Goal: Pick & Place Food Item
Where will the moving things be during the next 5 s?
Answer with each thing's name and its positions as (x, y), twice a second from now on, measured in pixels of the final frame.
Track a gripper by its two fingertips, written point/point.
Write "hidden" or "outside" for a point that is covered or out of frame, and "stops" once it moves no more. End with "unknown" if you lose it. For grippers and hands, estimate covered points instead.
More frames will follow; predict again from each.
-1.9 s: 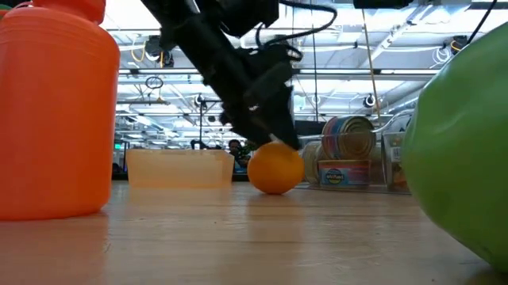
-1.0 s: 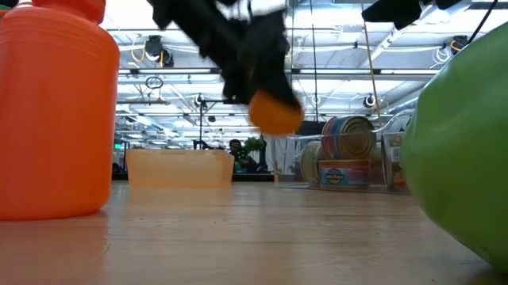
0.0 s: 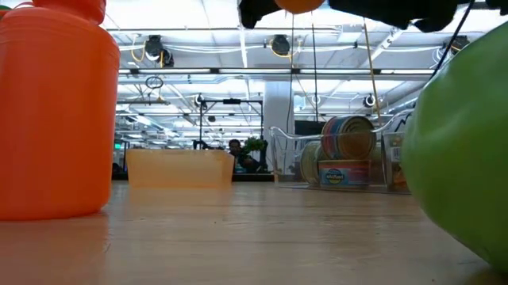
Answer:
orange fruit: (299, 0) (306, 0) (324, 17) (364, 90) (380, 147) hidden hidden hidden hidden hidden hidden
green apple: (506, 149) (506, 149) (506, 149) (506, 149) (506, 149) (506, 149) (506, 149) (506, 149) (470, 135) (397, 68) (356, 10)
robot's left gripper: outside outside outside (260, 8)/outside (254, 47)/(265, 9) (284, 55)/(290, 10) (297, 41)/(312, 0) (289, 20)/outside (285, 28)/outside (282, 8)/outside outside
robot's right gripper: outside outside outside (356, 87)/(372, 85) (368, 116)/(390, 114) (352, 81)/(360, 89) outside outside/(398, 16) outside/(376, 108) (438, 35)/(348, 67) outside/(355, 1)

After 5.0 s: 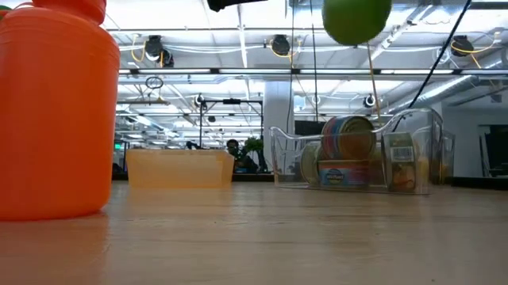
green apple: (356, 10) (385, 109) hidden hidden hidden hidden hidden hidden hidden hidden hidden
green water bottle: (8, 109) (8, 109) (8, 109) (8, 109) (8, 109) (8, 109) (8, 109) (8, 109) hidden (144, 70) (170, 129)
robot's left gripper: outside (267, 19)/outside (238, 41)/(246, 15) (161, 38)/(159, 8) (34, 31)/(32, 1) outside outside outside (32, 54)/(26, 40) (134, 42)/(139, 35) (163, 100)/(172, 99)
robot's right gripper: outside/(355, 1) (378, 98)/(391, 94) (364, 109)/(381, 104) (357, 98)/(367, 108) (358, 90)/(365, 104) stops

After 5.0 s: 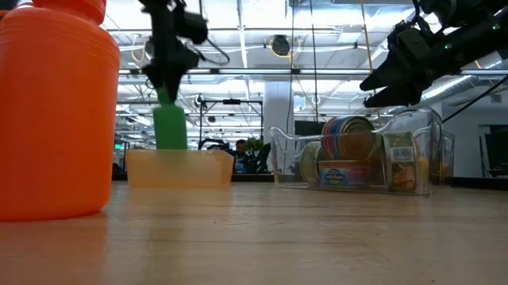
green water bottle: (170, 129) (175, 146) stops
robot's left gripper: (163, 100)/(172, 99) (169, 123)/(177, 122) (171, 121)/(178, 120) (167, 98)/(175, 96) (157, 23)/(161, 3) (140, 2)/outside (161, 45)/(157, 23) (174, 102)/(170, 107) (180, 123)/(168, 128) (178, 133)/(174, 129) (156, 121)/(151, 106)

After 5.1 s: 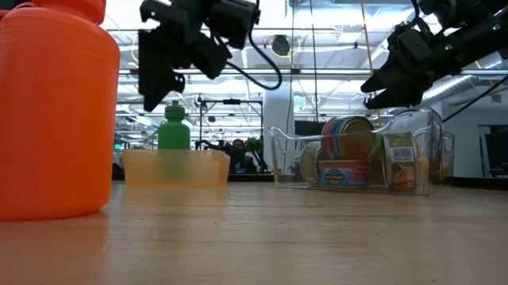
orange water bottle: (54, 101) (56, 101) (58, 101) (60, 101) (69, 101) (84, 101) (177, 52) (190, 61) (185, 117) (189, 135) (191, 140)
robot's left gripper: (141, 109)/(137, 92) (86, 17)/outside outside (80, 3)/outside (97, 17)/outside (105, 32)/(65, 7) (165, 8)/outside (183, 31)/(187, 26) (184, 88)/(189, 84) (186, 104)/(191, 101) (187, 111)/(193, 107)

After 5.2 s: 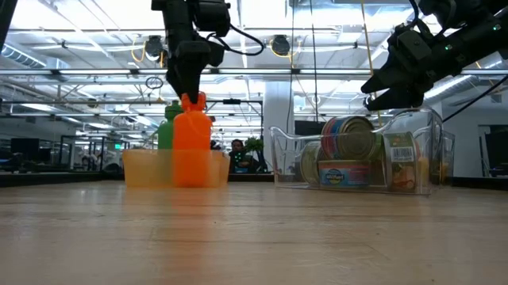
robot's left gripper: (188, 109)/(194, 104) (189, 89)/(195, 83) (160, 10)/outside (117, 9)/outside (120, 55)/(108, 33) (119, 73)/(101, 51) (124, 77)/(105, 57) (125, 75)/(104, 55) (123, 80)/(104, 63) stops
robot's right gripper: (360, 91)/(366, 107) (360, 91)/(366, 107) (361, 84)/(366, 103) (384, 33)/(372, 63) (406, 27)/(391, 59) (411, 14)/(392, 45) (399, 36)/(383, 63) (422, 36)/(389, 65) (425, 73)/(391, 95) stops

